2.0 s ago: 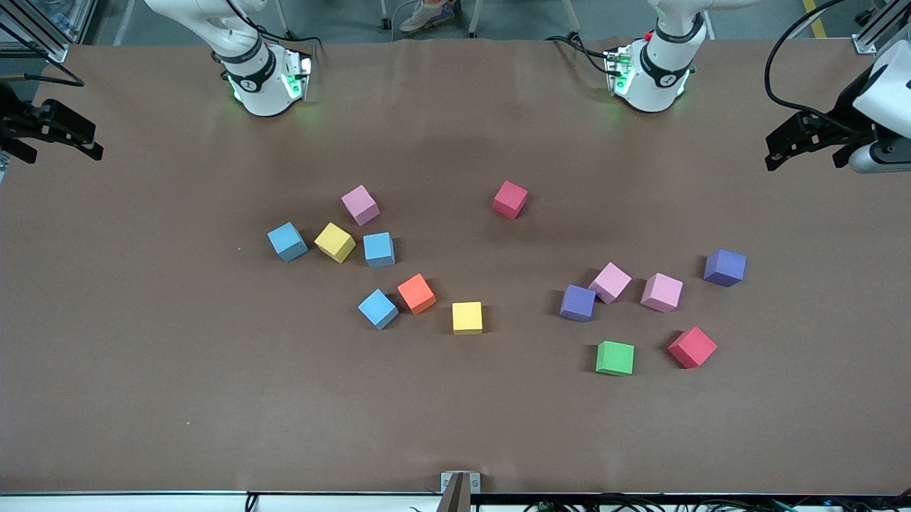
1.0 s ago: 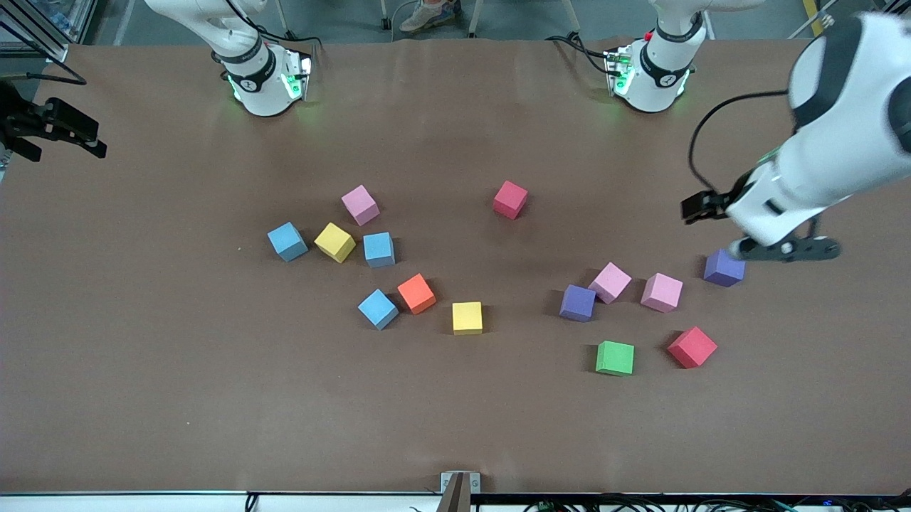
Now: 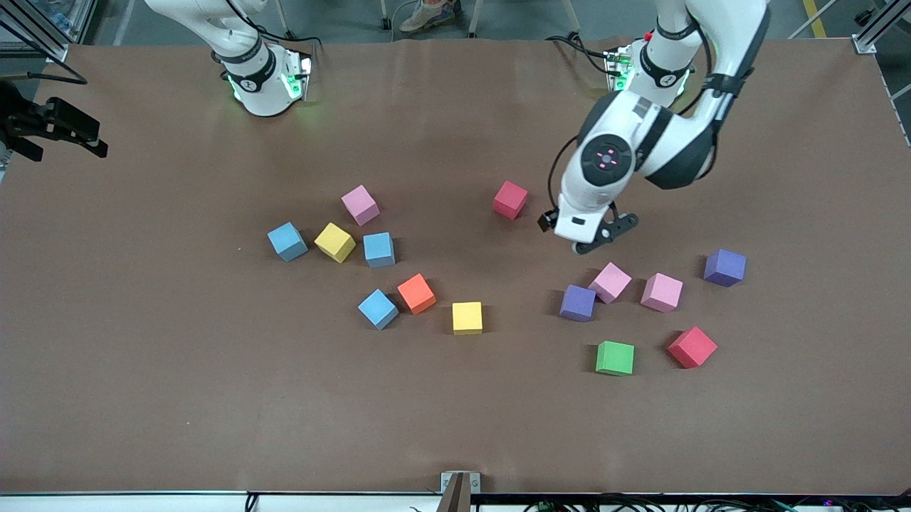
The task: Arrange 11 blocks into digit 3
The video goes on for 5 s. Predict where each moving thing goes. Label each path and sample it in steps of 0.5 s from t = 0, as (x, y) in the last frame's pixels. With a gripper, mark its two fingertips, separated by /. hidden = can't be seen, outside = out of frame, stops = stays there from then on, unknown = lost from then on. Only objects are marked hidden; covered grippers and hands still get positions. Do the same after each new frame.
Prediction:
red block: (510, 199) (510, 199) (510, 199) (510, 199) (466, 191) (450, 188) stops
robot's left gripper: (551, 225)/(586, 204) (520, 214)/(542, 186) (508, 210)/(524, 182) (498, 212)/(516, 189) (453, 186)/(475, 181) (439, 181)/(461, 183) (441, 183)/(462, 186) (438, 182)/(467, 186) (433, 191)/(469, 194) (451, 257)/(491, 254) (463, 300)/(502, 295)
robot's right gripper: (44, 156)/(104, 152) (44, 156)/(105, 152) (45, 156)/(105, 152) (46, 156)/(106, 152) (44, 155)/(105, 152) (37, 159)/(97, 156) (66, 203)/(120, 201) (69, 222)/(121, 223) (96, 211)/(142, 229) (156, 198)/(193, 227) (245, 182)/(271, 214)

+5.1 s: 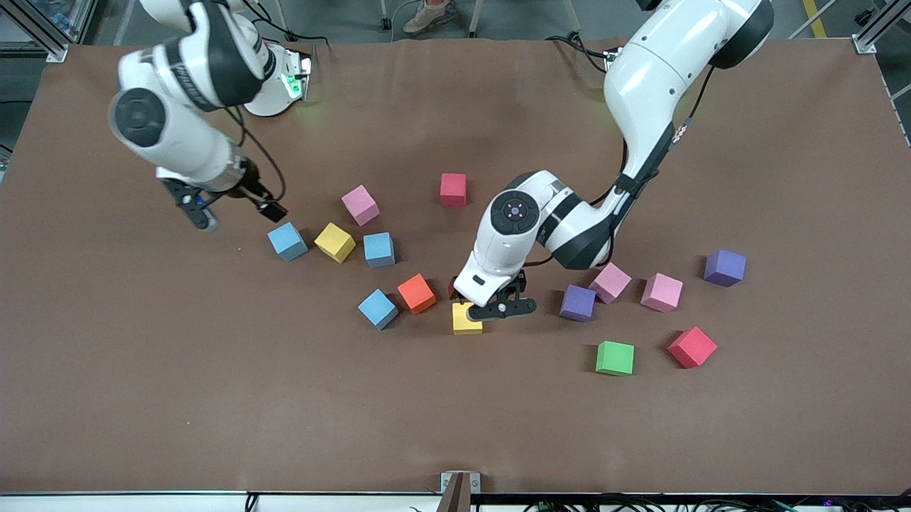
pink block: (360, 205) (360, 205) (360, 205) (360, 205) (360, 205) (360, 205) (367, 204) (381, 200) (399, 198) stops
purple block: (578, 303) (578, 303) (578, 303) (578, 303) hidden hidden hidden (575, 303) (567, 294) (557, 276) (538, 254)
robot's left gripper: (463, 301)/(502, 297) (463, 315)/(502, 310) (474, 321)/(514, 317) (542, 331)/(583, 330) (564, 303)/(604, 310) (562, 296)/(599, 306) (563, 303)/(587, 310) (569, 310)/(593, 312) (558, 298)/(580, 290) (555, 286)/(568, 267) (539, 269)/(542, 245)
robot's right gripper: (256, 181)/(281, 212) (309, 177)/(330, 206) (331, 190)/(350, 217) (344, 191)/(362, 217) (346, 190)/(365, 216) (352, 196)/(364, 213) (361, 195)/(369, 211) (374, 190)/(377, 207) (396, 187)/(398, 204) stops

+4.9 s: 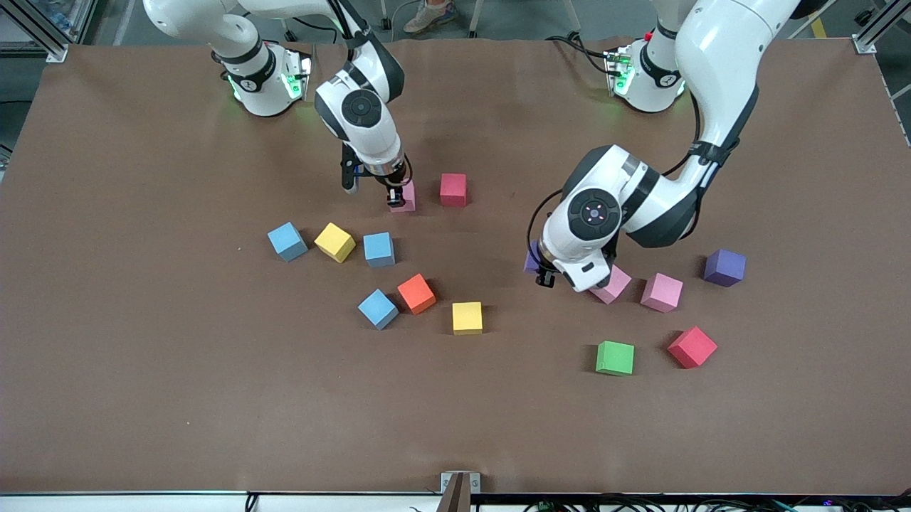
pink block: (401, 196) (417, 192) (425, 193) stops
purple block: (539, 257) (530, 234) (512, 219) (501, 213) (491, 208) (490, 206) (483, 198) (480, 192) stops
robot's left gripper: (541, 272)/(545, 249) (534, 246)/(532, 224) (518, 230)/(513, 209) (506, 220)/(500, 200) (497, 218)/(492, 198) (497, 218)/(492, 197) (488, 209)/(484, 189) (484, 202)/(481, 182) stops
robot's right gripper: (400, 185)/(400, 202) (415, 181)/(416, 199) (423, 182)/(424, 200) stops

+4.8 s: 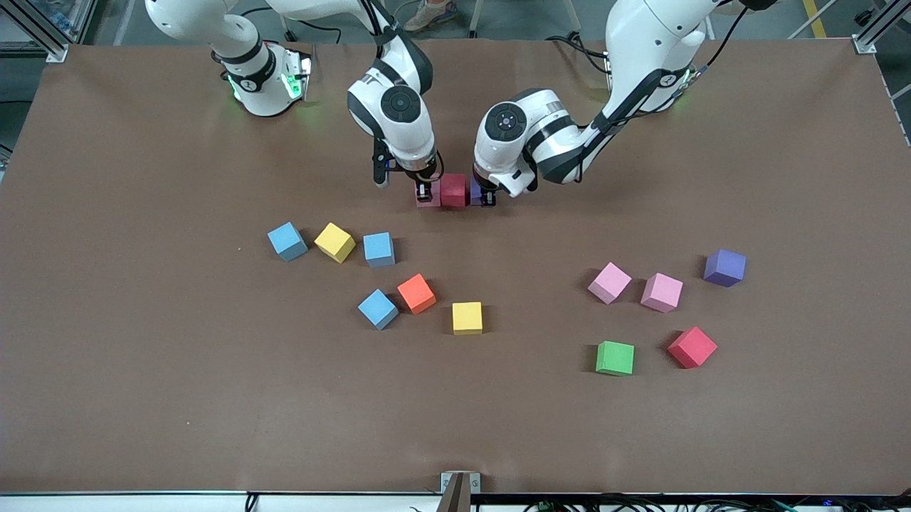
robot's left gripper: (484, 200)/(484, 181) (483, 201)/(482, 181) (482, 201)/(482, 181) (482, 201)/(481, 182) (481, 201)/(481, 182) (479, 203)/(478, 183) (478, 203)/(478, 183) (481, 208)/(481, 175) (470, 210)/(472, 176) (489, 250)/(497, 212) (545, 300)/(557, 262)
robot's right gripper: (427, 180)/(427, 198) (426, 175)/(427, 202) (427, 173)/(428, 205) (427, 172)/(428, 204) (427, 166)/(429, 198) (409, 165)/(415, 199) (355, 207)/(359, 243) (355, 224)/(359, 260) (364, 231)/(367, 266) (371, 233)/(373, 268) (373, 235)/(375, 268)

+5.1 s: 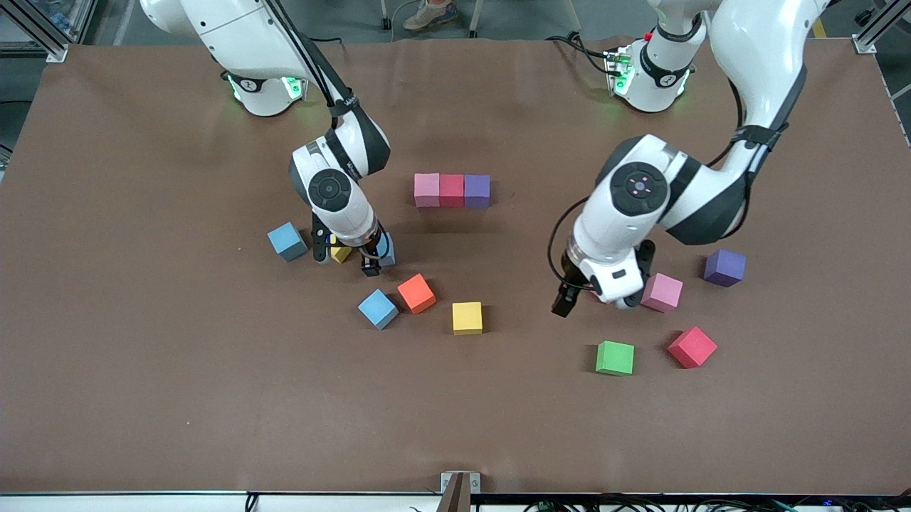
light blue block: (379, 249) (380, 250) (388, 249) (401, 250) (414, 245) (418, 233) (424, 223) (424, 222) (426, 219) stops
robot's left gripper: (557, 307)/(571, 269) (595, 322)/(614, 286) (631, 328)/(666, 302) (627, 331)/(661, 307) (610, 313)/(634, 283) (611, 298)/(634, 269) (603, 298)/(623, 273) (602, 297)/(615, 280) (597, 300)/(611, 284) stops
robot's right gripper: (373, 236)/(376, 268) (375, 239)/(377, 265) (381, 241)/(385, 260) (393, 240)/(403, 257) (403, 239)/(422, 248) (399, 237)/(420, 239) (409, 228)/(430, 229) (411, 228)/(432, 228) (413, 225)/(434, 225) stops

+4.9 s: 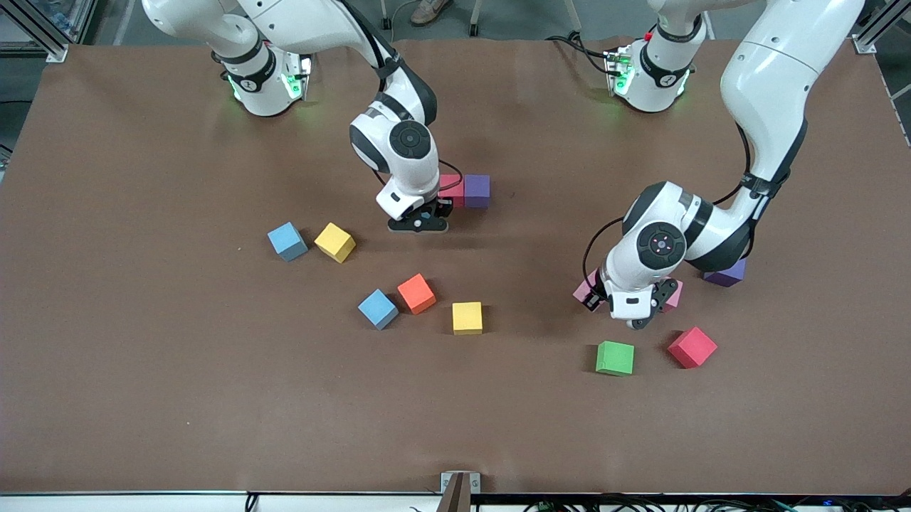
robot's right gripper: (414, 219)/(435, 219) (415, 217)/(436, 217) (415, 216)/(436, 217) (416, 215)/(436, 216) (417, 214)/(437, 214) (417, 214)/(437, 214) (417, 213)/(437, 214) (408, 209)/(443, 210) (410, 211)/(445, 212) (394, 221)/(432, 223) (341, 228)/(381, 238)

